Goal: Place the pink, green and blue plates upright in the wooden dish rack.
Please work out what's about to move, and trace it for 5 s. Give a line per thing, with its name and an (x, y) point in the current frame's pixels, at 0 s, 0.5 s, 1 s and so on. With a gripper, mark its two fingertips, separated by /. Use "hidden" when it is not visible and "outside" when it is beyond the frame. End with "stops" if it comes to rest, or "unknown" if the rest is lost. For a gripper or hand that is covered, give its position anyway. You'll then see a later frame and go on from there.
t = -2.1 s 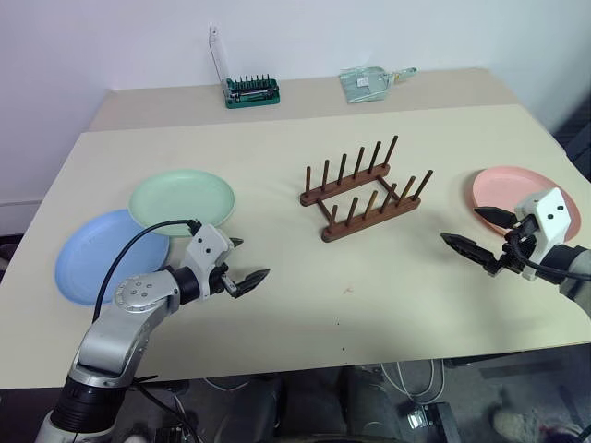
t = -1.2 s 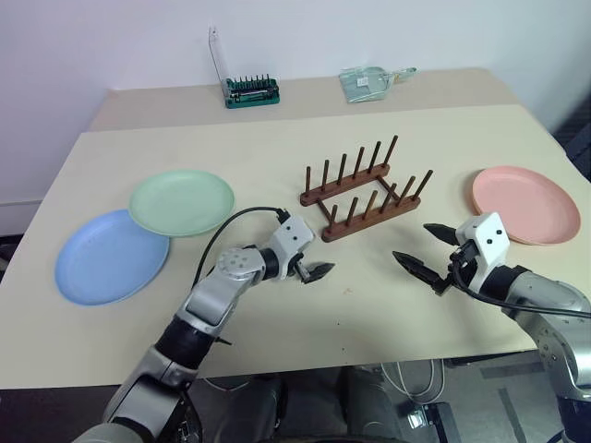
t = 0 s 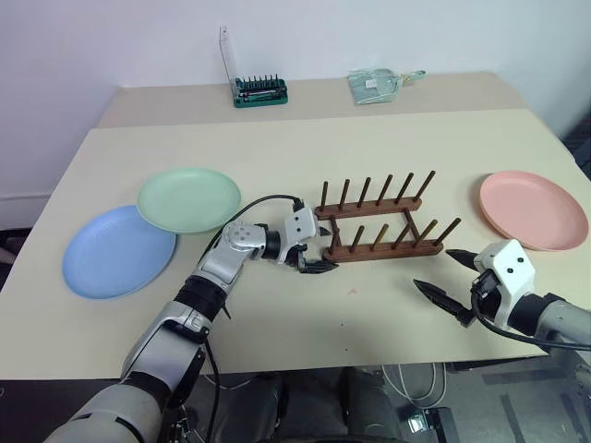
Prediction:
wooden dish rack: (380, 224) (374, 221) (369, 213) (367, 205) (367, 201) (368, 201) (374, 202) stops
pink plate: (533, 209) (525, 206) (520, 205) (520, 205) (527, 171) (498, 112) (450, 116) (448, 142) (443, 154) (438, 166) (439, 169)
left gripper: (331, 233)/(339, 266) (333, 269)/(336, 273) (339, 257)/(342, 261) (341, 249)/(343, 253) (339, 246)/(341, 251) (331, 246)/(334, 251) (327, 244)/(330, 249) (301, 238)/(306, 243) (235, 224)/(248, 226) (170, 210)/(189, 210) (156, 216)/(162, 219)
right gripper: (445, 251)/(413, 280) (436, 267)/(433, 271) (453, 246)/(450, 251) (482, 234)/(480, 240) (500, 196)/(496, 201) (489, 135)/(484, 138) (464, 121)/(460, 124) (448, 137)/(442, 144) (411, 139)/(400, 156) (375, 141)/(359, 168) (367, 155)/(351, 186)

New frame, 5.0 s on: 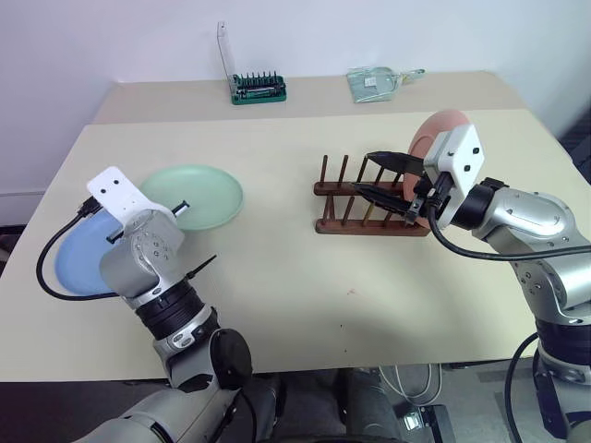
wooden dish rack: (374, 202) (371, 201) (371, 201) (367, 201) (361, 200) (358, 199) (359, 199) (361, 200) (366, 200) (371, 202) (372, 203)
pink plate: (439, 169) (437, 168) (437, 168) (431, 166) (424, 165) (420, 164) (421, 164) (424, 166) (431, 167) (437, 170) (438, 171)
green plate: (190, 197) (255, 126) (312, 112) (334, 108) (368, 102) (386, 118) (381, 142) (378, 161) (384, 164) (391, 169) (392, 170)
blue plate: (113, 252) (111, 254) (112, 253) (107, 257) (103, 261) (100, 263) (100, 263) (100, 262) (103, 258) (132, 241) (161, 223)
left gripper: (156, 216)/(162, 219) (203, 126)/(208, 131) (252, 104)/(256, 107) (264, 148)/(272, 158) (281, 200)/(294, 219) (295, 235)/(311, 258) (296, 236)/(313, 259) (251, 235)/(274, 250) (23, 226)/(72, 205) (64, 256)/(89, 249) (127, 254)/(132, 258)
right gripper: (367, 155)/(351, 186) (327, 149)/(311, 207) (300, 165)/(301, 189) (330, 145)/(330, 150) (367, 112)/(365, 116) (391, 103)/(384, 107) (399, 109)/(376, 114) (388, 115)/(356, 131) (307, 128)/(287, 189) (297, 148)/(280, 207) (295, 162)/(279, 218)

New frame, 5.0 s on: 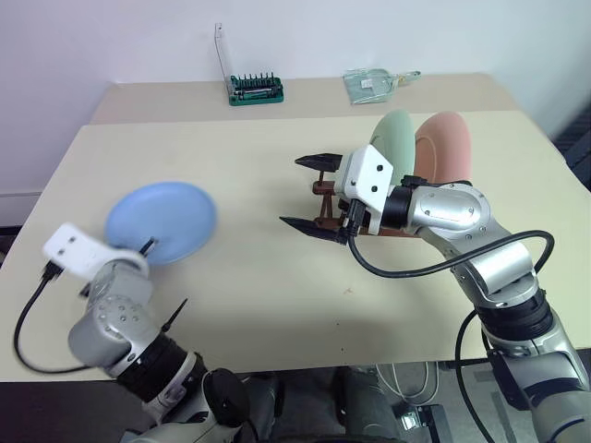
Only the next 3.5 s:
wooden dish rack: (372, 203) (360, 200) (365, 201) (360, 200) (354, 199) (352, 198) (356, 200) (361, 201)
pink plate: (438, 171) (424, 167) (429, 168) (424, 166) (416, 164) (414, 163) (419, 165) (424, 167)
green plate: (392, 170) (378, 166) (382, 168) (377, 167) (370, 165) (368, 164) (372, 166) (377, 168)
blue plate: (161, 223) (282, 126) (279, 125) (284, 23) (319, 81) (330, 129) (330, 148) (330, 167)
left gripper: (127, 254)/(132, 258) (222, 120)/(225, 123) (211, 100)/(221, 98) (168, 171)/(197, 173) (234, 211)/(253, 223) (254, 225)/(270, 239) (253, 228)/(270, 242) (253, 231)/(270, 244)
right gripper: (295, 162)/(279, 218) (292, 161)/(291, 210) (290, 172)/(294, 178) (287, 81)/(283, 85) (315, 91)/(309, 94) (341, 133)/(333, 138) (413, 172)/(394, 186) (486, 211)/(455, 234)

